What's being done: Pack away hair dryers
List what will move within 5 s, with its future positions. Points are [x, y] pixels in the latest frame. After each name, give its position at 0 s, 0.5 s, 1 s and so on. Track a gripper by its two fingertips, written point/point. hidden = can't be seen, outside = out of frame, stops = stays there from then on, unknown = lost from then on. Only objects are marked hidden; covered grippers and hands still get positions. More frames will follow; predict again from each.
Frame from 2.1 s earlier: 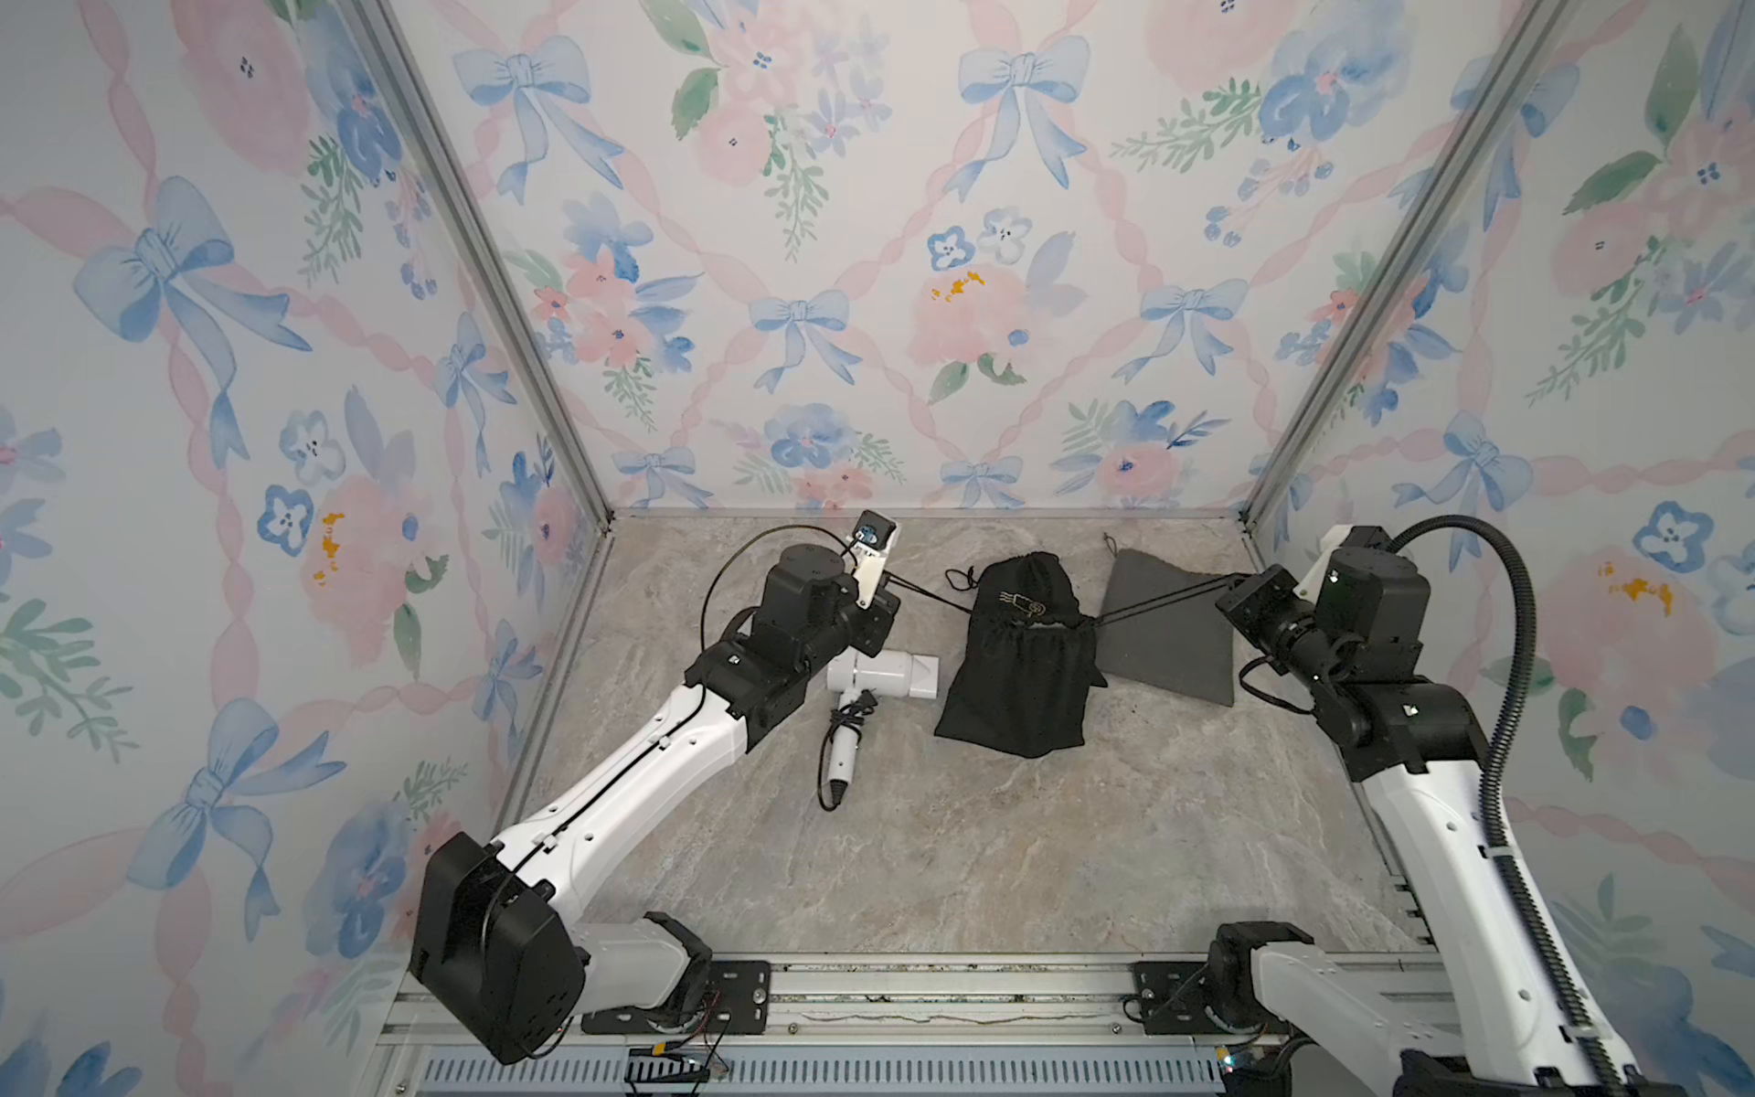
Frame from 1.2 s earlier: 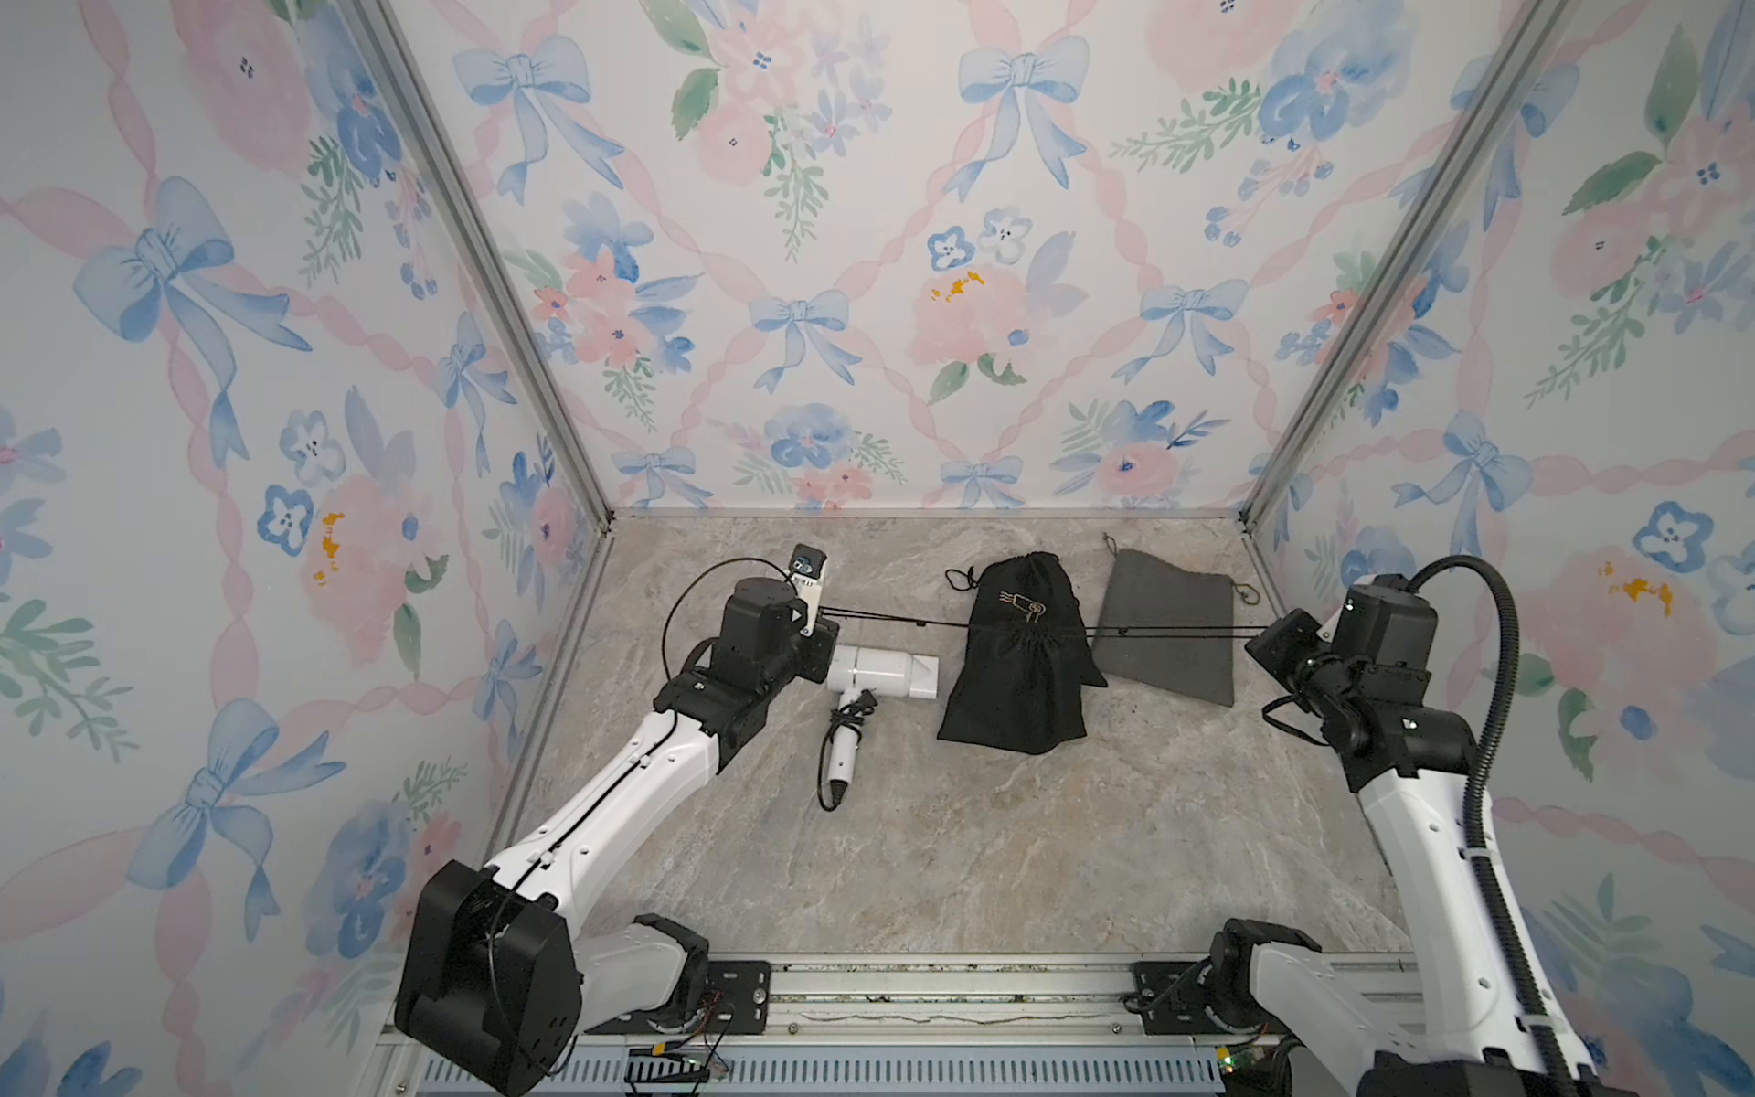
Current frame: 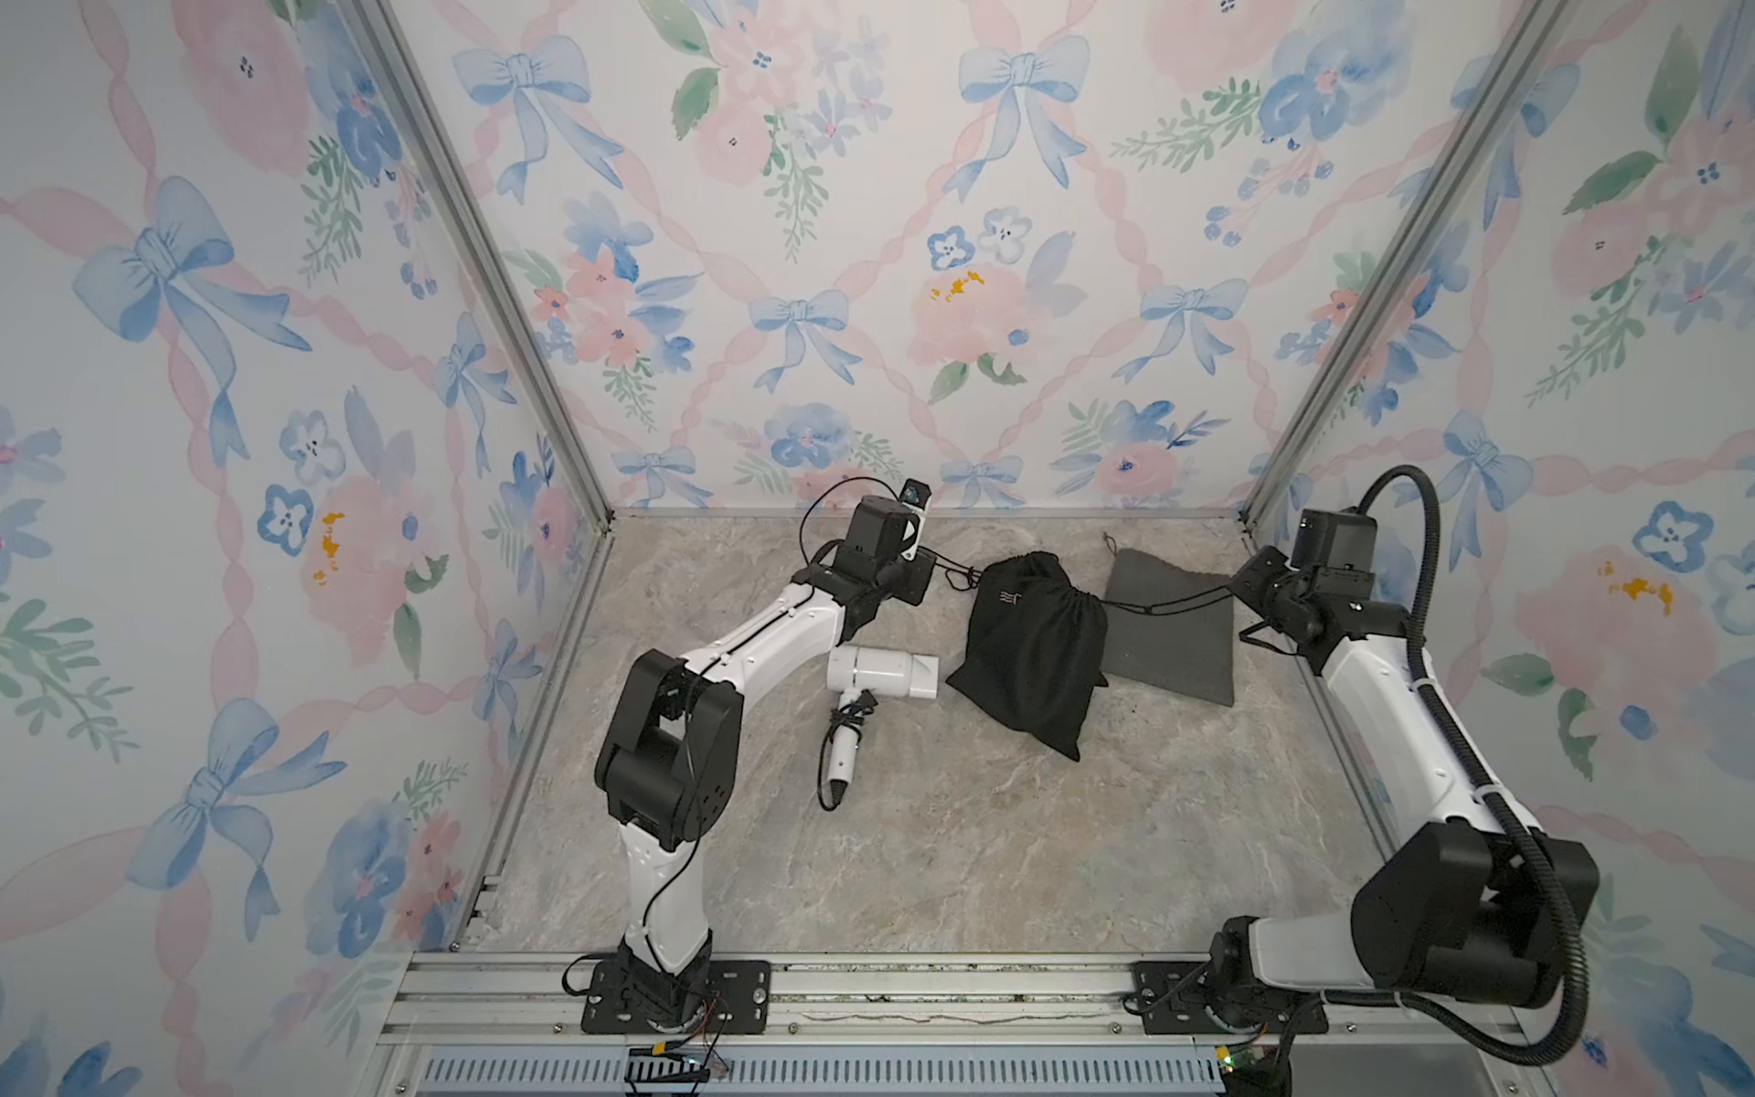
white hair dryer: [869, 699] [869, 699] [869, 699] [869, 699] [869, 699] [869, 699] [869, 699] [869, 699] [873, 683] [928, 654] [1049, 672]
robot's left gripper: [915, 554]/[916, 555] [874, 510]/[934, 524] [784, 597]/[848, 599] [776, 631]/[840, 632] [760, 629]/[824, 627] [775, 678]/[834, 672] [810, 726]/[871, 728] [822, 744]/[873, 749] [829, 735]/[854, 740] [859, 677]/[883, 692] [984, 681]/[1000, 710]
robot's right gripper: [1257, 579]/[1258, 579] [1154, 547]/[1222, 568] [1076, 628]/[1141, 632] [1033, 623]/[1091, 626] [992, 613]/[1042, 609] [1078, 575]/[1140, 579] [1080, 606]/[1140, 611] [1086, 621]/[1147, 625] [1096, 622]/[1158, 626] [1080, 629]/[1139, 626] [1096, 634]/[1147, 615]

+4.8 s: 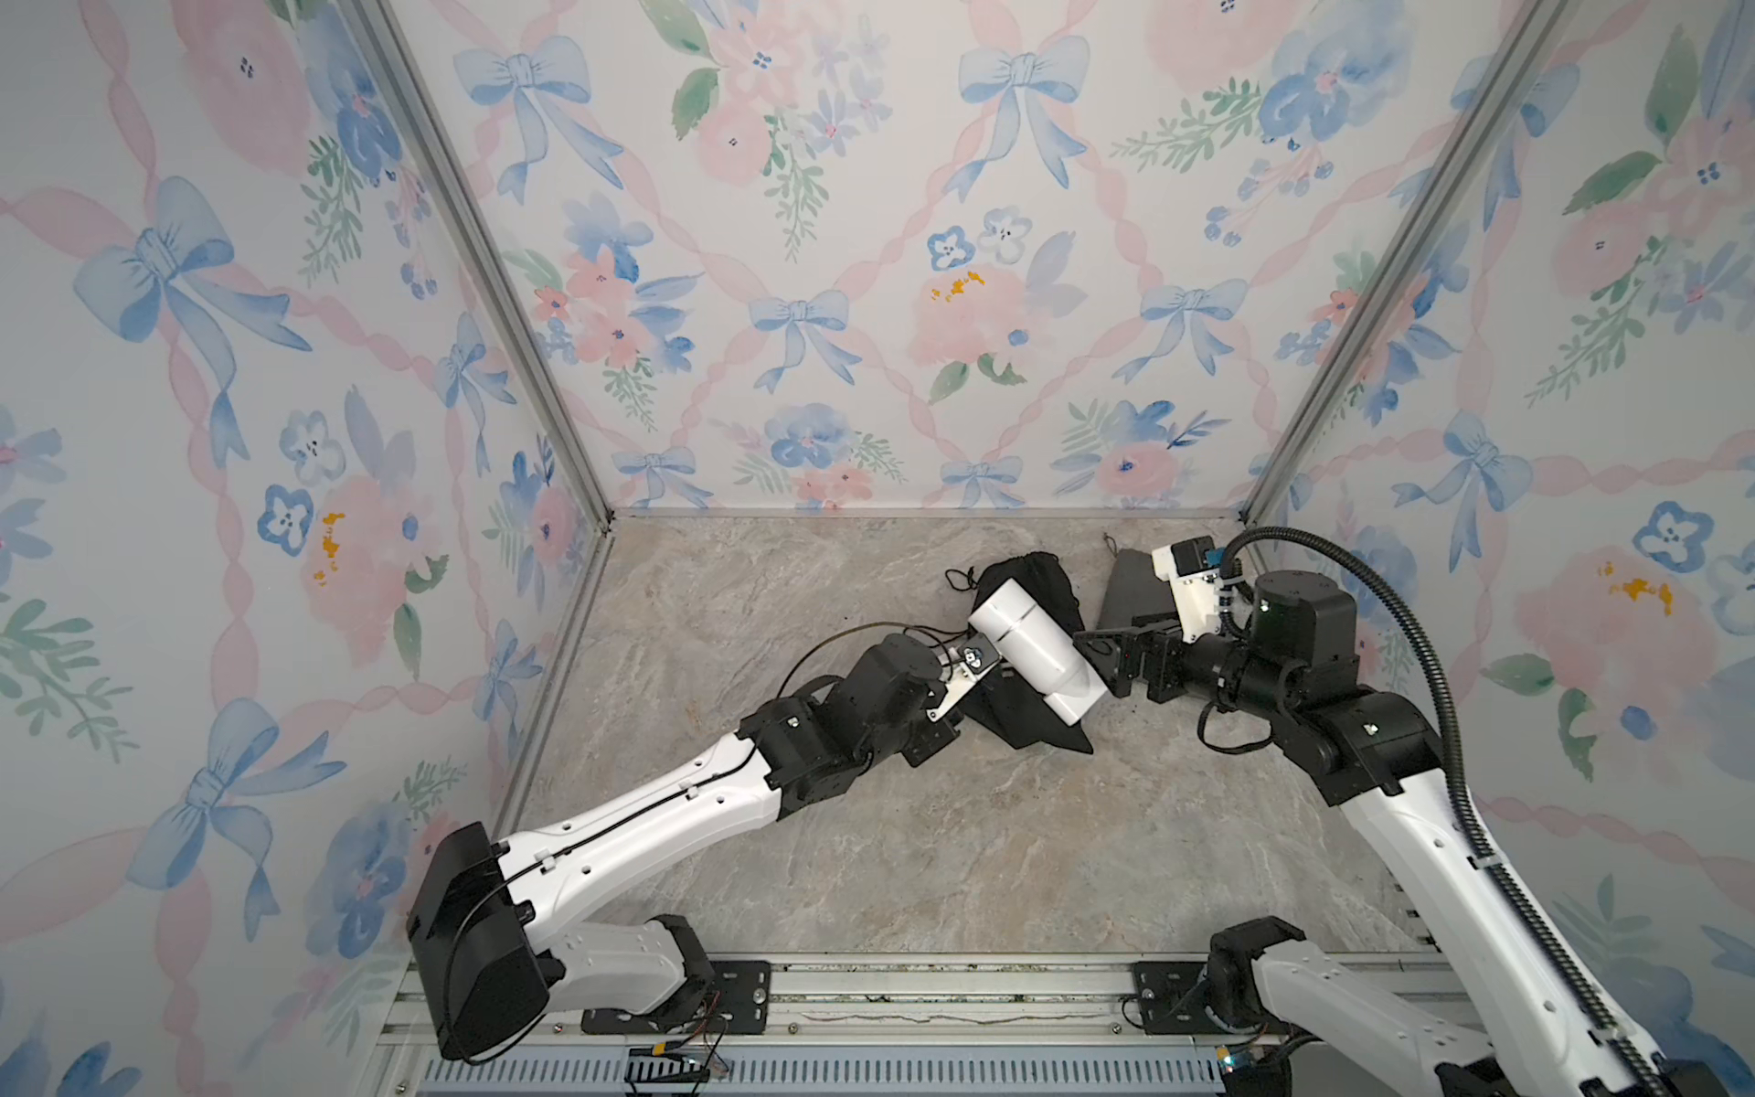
white hair dryer: [1017, 664] [1097, 686] [1122, 672] [1115, 663] [1111, 648] [1093, 623] [1078, 599] [1067, 585] [1063, 580] [1069, 590] [1067, 620]
robot's left gripper: [939, 673]/[958, 699] [1009, 674]/[1022, 705] [1027, 658]/[1039, 690] [1022, 649]/[1034, 681] [1022, 629]/[1034, 661] [1008, 603]/[1024, 632] [1007, 573]/[1032, 597] [1002, 560]/[1028, 580] [1003, 555]/[1029, 574] [1008, 564]/[1036, 584] [999, 566]/[1042, 595]
robot's right gripper: [1077, 638]/[1132, 622] [1112, 640]/[1156, 617] [1097, 627]/[1128, 605] [1082, 627]/[1104, 608] [1080, 616]/[1102, 597] [1066, 584]/[1090, 572] [1063, 542]/[1089, 538] stops

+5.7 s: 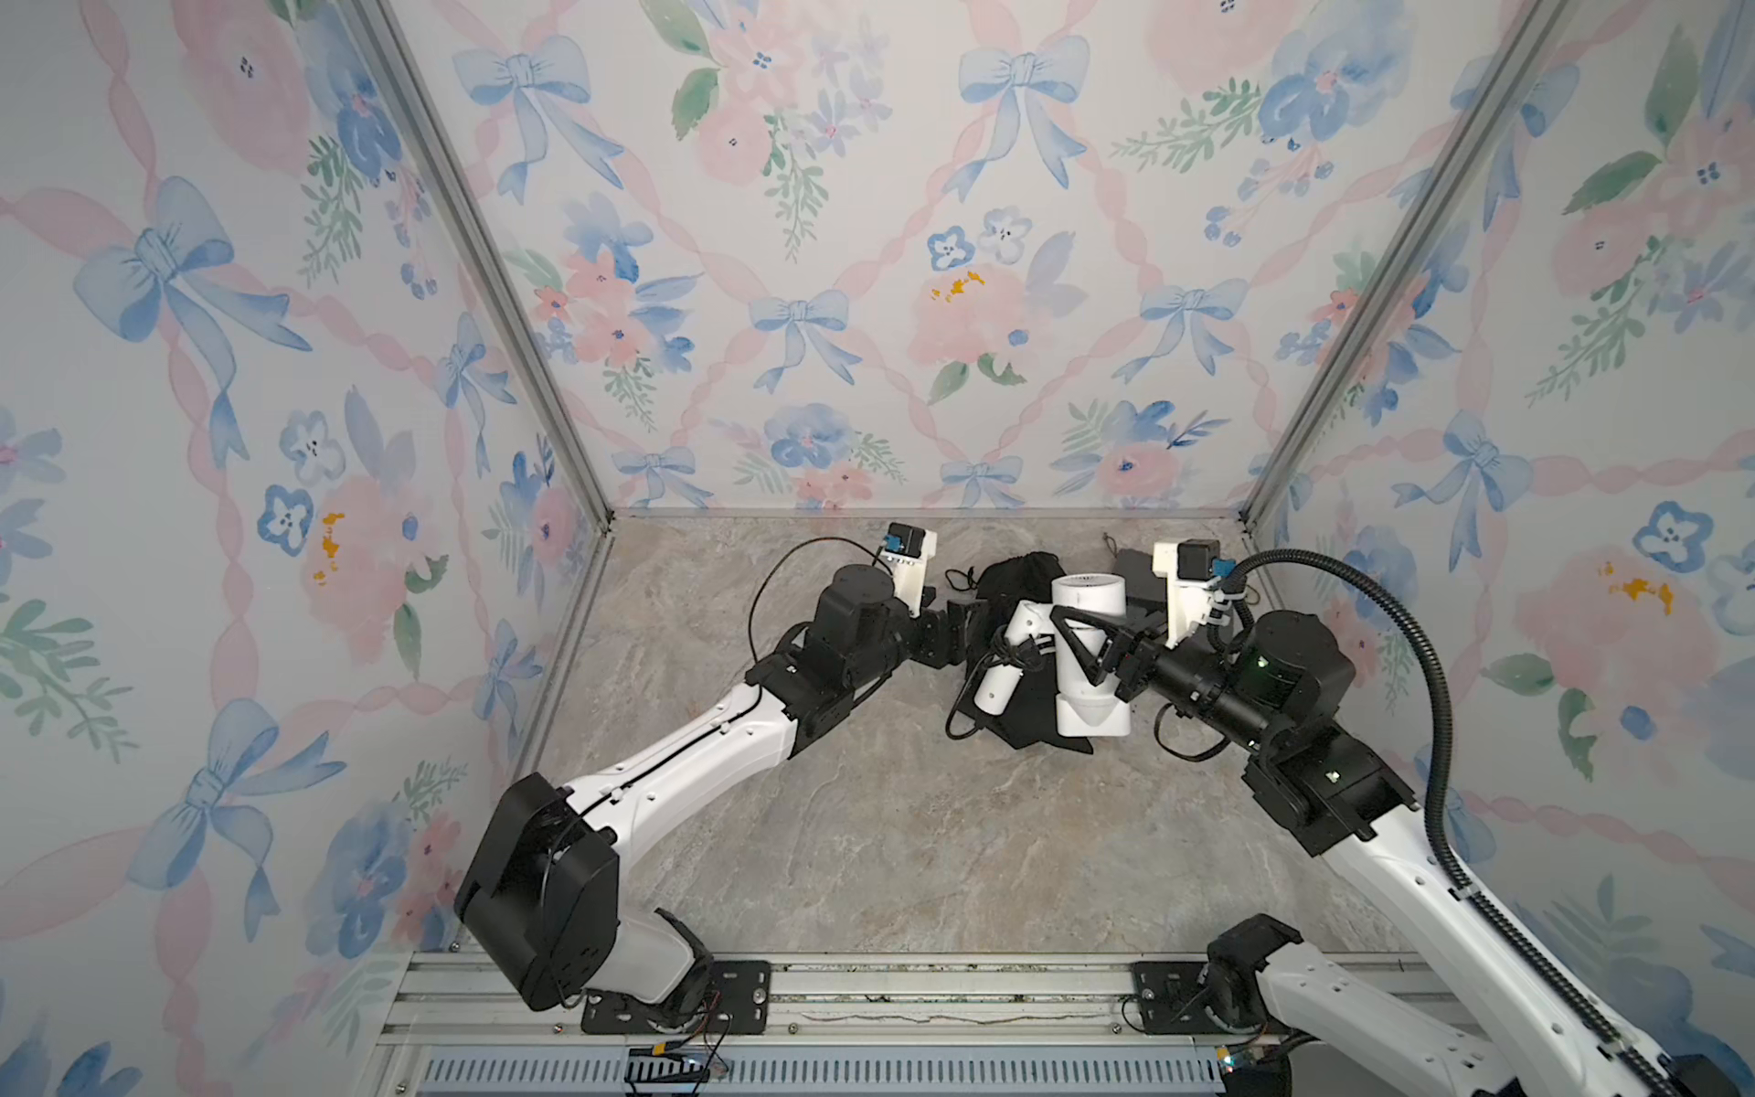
robot's left gripper: [1004, 558]/[1057, 601] [877, 548]/[930, 564] [902, 585]/[950, 597] [950, 597]/[998, 612] [956, 607]/[1003, 620] [963, 609]/[1012, 620] [965, 606]/[1015, 616] [978, 602]/[1028, 612] [975, 597]/[1027, 606] [968, 601]/[1020, 612] [929, 603]/[976, 618]
robot's right gripper: [1054, 573]/[1085, 566] [1066, 590]/[1092, 573] [1052, 605]/[1084, 593] [1049, 615]/[1082, 597] [1041, 620]/[1078, 599] [1049, 614]/[1089, 600] [1052, 604]/[1093, 594] [1056, 585]/[1096, 577] [1054, 580]/[1096, 575] [1058, 578]/[1099, 572] [1055, 594]/[1087, 587]

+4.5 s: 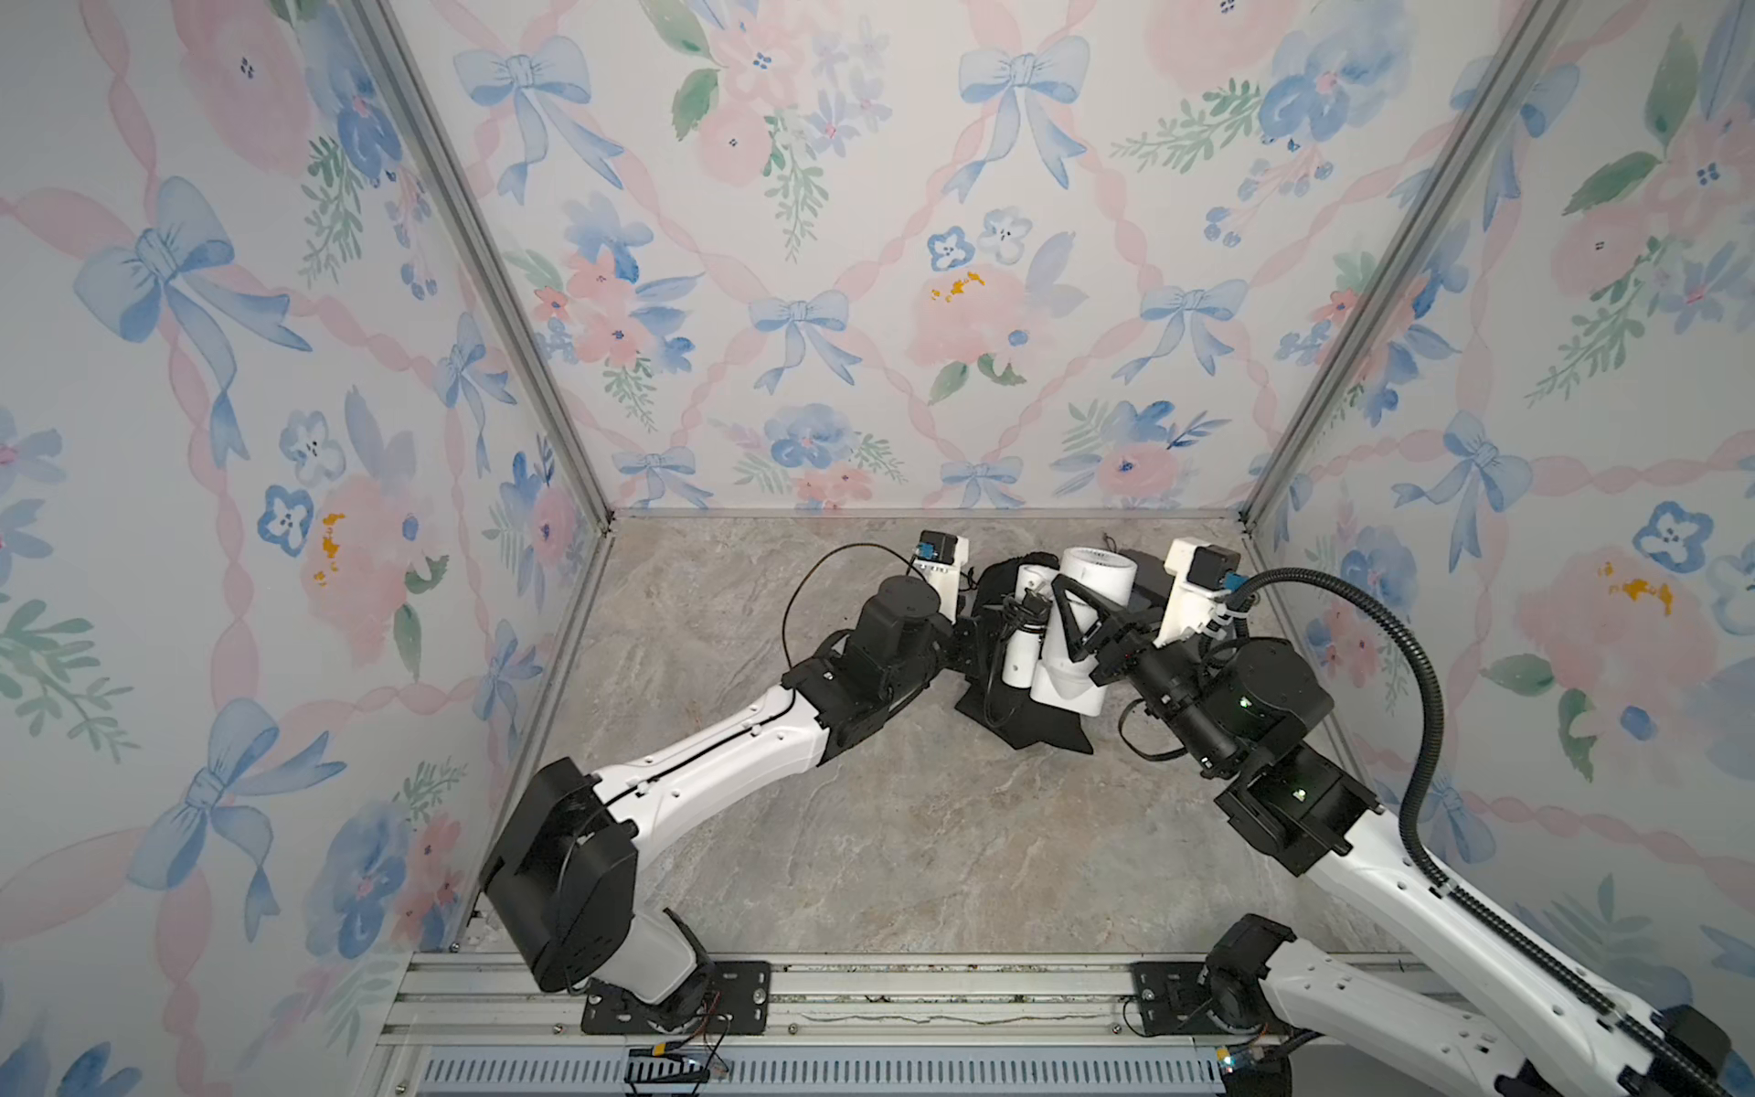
white hair dryer: [1067, 631] [1064, 650] [1062, 623] [1053, 592] [1045, 590] [1034, 587] [995, 590] [957, 592] [919, 595] [915, 609] [913, 609]
robot's left gripper: [968, 601]/[1019, 612] [930, 603]/[976, 618] [971, 619]/[1001, 639] [992, 604]/[1016, 627] [999, 576]/[1020, 597] [1008, 576]/[1018, 586] [997, 577]/[1008, 588] [929, 563]/[944, 570] [892, 586]/[913, 591] [884, 599]/[906, 604] [880, 597]/[902, 603]
robot's right gripper: [1058, 578]/[1099, 572] [1055, 594]/[1087, 587] [1057, 570]/[1083, 564] [1051, 533]/[1072, 530] [1041, 530]/[1058, 528] [1031, 529]/[1047, 526] [1025, 532]/[1045, 528] [1054, 535]/[1101, 545] [1091, 584]/[1144, 601] [1091, 582]/[1135, 593] [1100, 606]/[1137, 615]

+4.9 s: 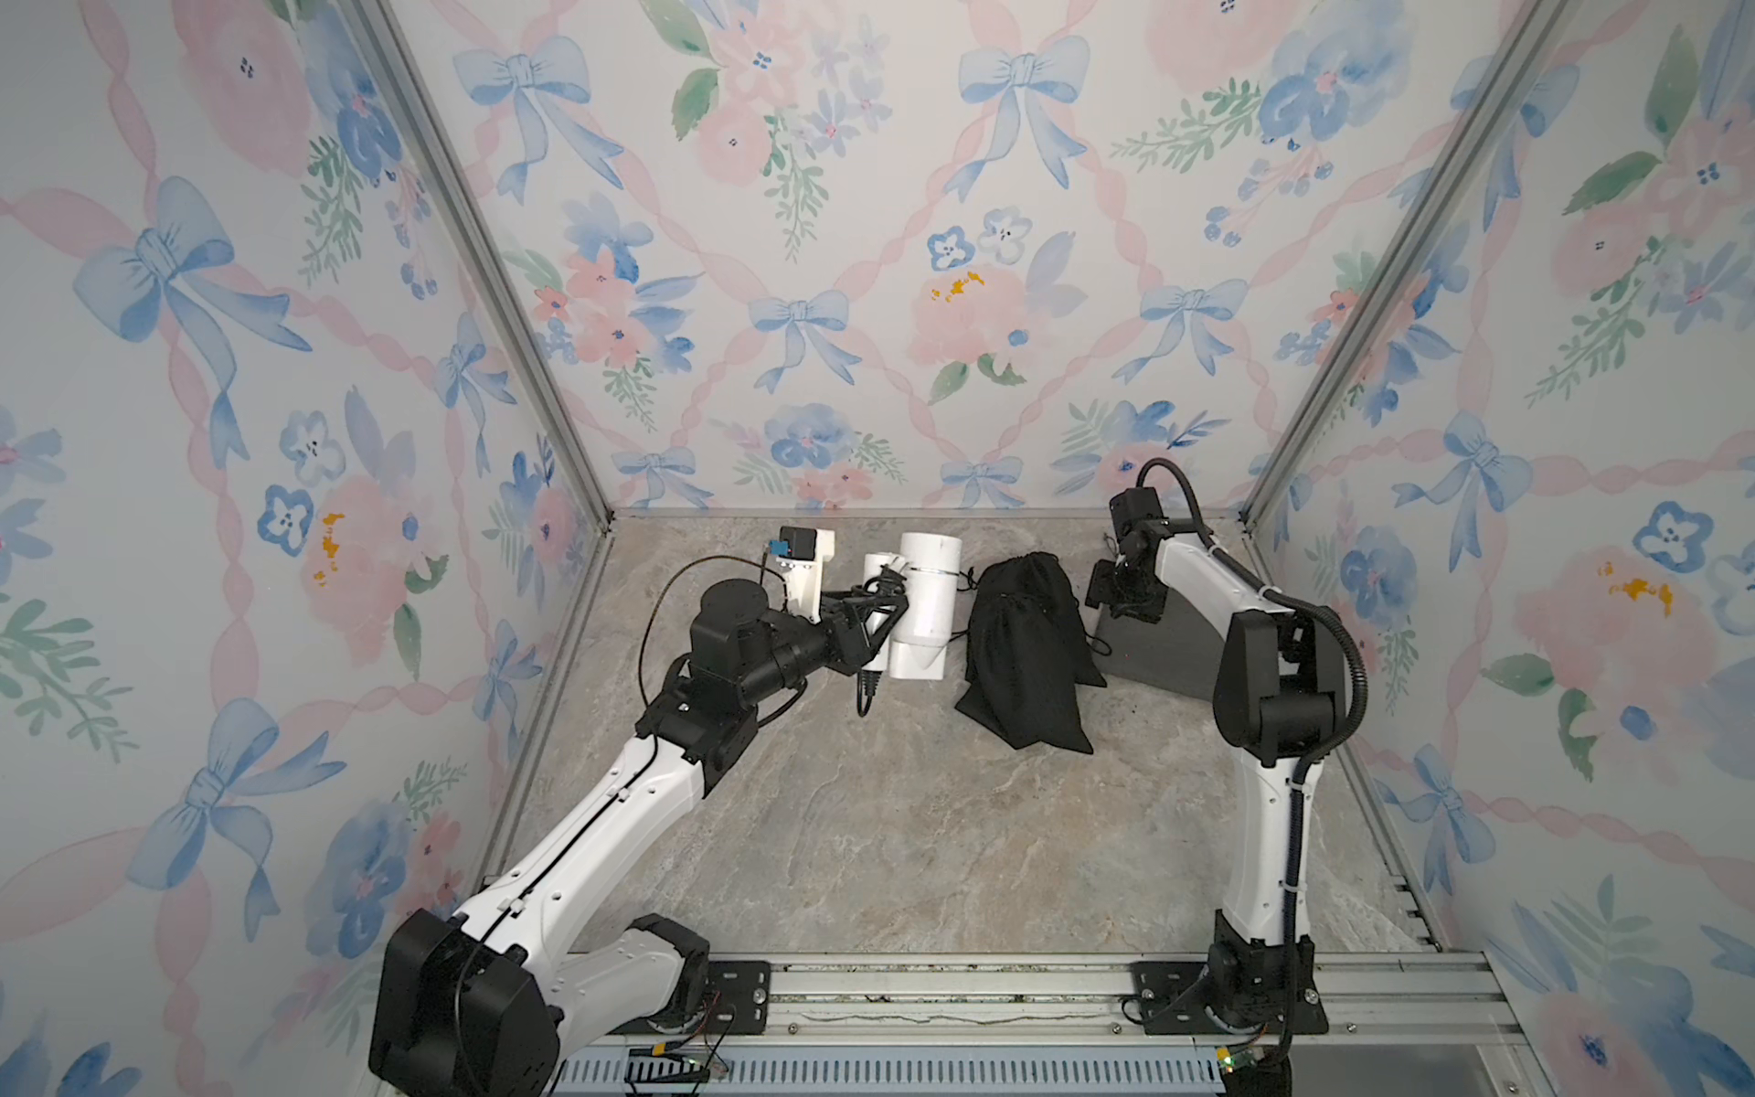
white hair dryer: [913, 609] [910, 609] [899, 603] [838, 579] [780, 565] [767, 578] [754, 586] stops
grey drawstring pouch: [1165, 625] [1165, 625] [1138, 590] [1051, 602] [991, 671] [983, 706] [984, 710] [984, 710] [983, 711] [977, 712] [947, 687]
robot's left gripper: [881, 597]/[903, 603] [878, 597]/[900, 603] [873, 595]/[895, 600] [810, 572]/[833, 570] [743, 565]/[765, 557] [739, 583]/[761, 574] [727, 591]/[750, 581] stops
robot's right gripper: [1097, 603]/[1135, 613] [1105, 617]/[1121, 620] [1144, 570]/[1145, 571] [1058, 561]/[1059, 560] [977, 735]/[978, 734] [963, 755]/[997, 707] [892, 722]/[937, 701] [886, 739]/[927, 728] [895, 727]/[930, 720] [915, 718]/[917, 718] [890, 635]/[892, 634]

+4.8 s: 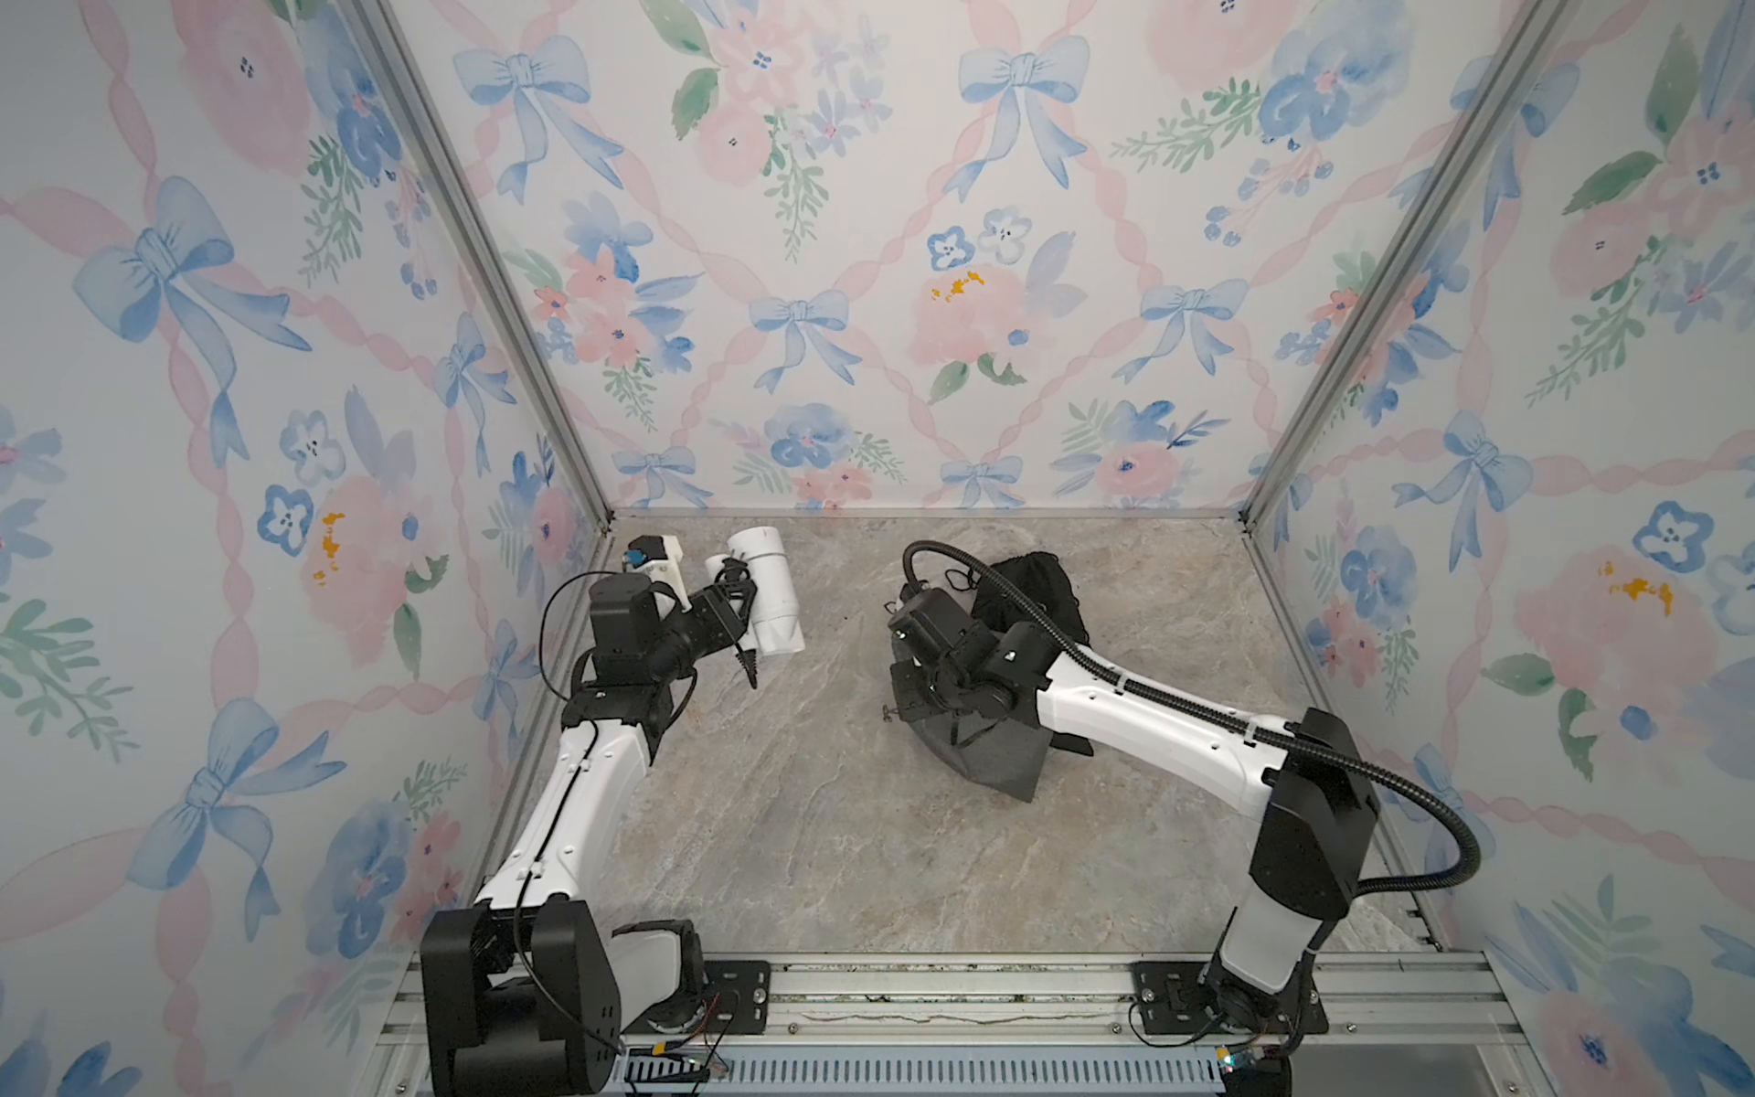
grey drawstring pouch: [973, 713] [908, 647] [912, 733] [909, 772] [908, 779] [908, 781] [907, 782] [905, 781] [905, 784] [898, 774] [876, 711]
robot's right gripper: [910, 682]/[912, 681] [852, 623]/[853, 622] [894, 786]/[895, 784] [854, 806]/[876, 771] [846, 847]/[867, 810] [853, 866]/[869, 838] [863, 852]/[864, 850] [859, 842]/[861, 838] [854, 856]/[864, 840] [858, 837]/[858, 836] [867, 684]/[868, 683]

